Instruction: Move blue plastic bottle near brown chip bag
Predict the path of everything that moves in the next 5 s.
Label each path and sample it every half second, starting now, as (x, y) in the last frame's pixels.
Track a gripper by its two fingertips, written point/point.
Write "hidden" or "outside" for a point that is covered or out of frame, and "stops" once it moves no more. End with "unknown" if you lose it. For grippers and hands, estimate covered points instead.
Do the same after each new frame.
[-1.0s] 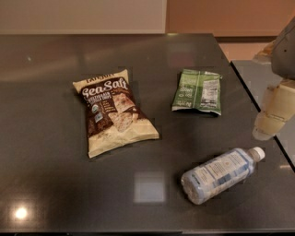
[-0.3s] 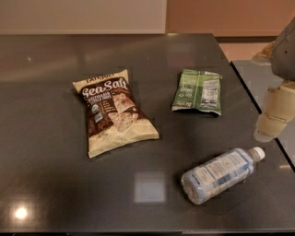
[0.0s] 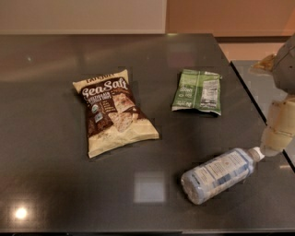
blue plastic bottle: (221, 175) (221, 175) (221, 175) (221, 175) (221, 175) (218, 174) (208, 165) (196, 156) (183, 150) (173, 151) (165, 153)
robot gripper: (250, 70)/(268, 153) (237, 92)/(269, 177) (226, 113)/(268, 199) (220, 127)/(261, 205) (212, 146)/(245, 203) (212, 156)/(231, 188) (204, 148)/(219, 179) (192, 140)/(205, 169) (179, 136)/(190, 163) (170, 137)/(180, 165) (163, 140)/(173, 166)

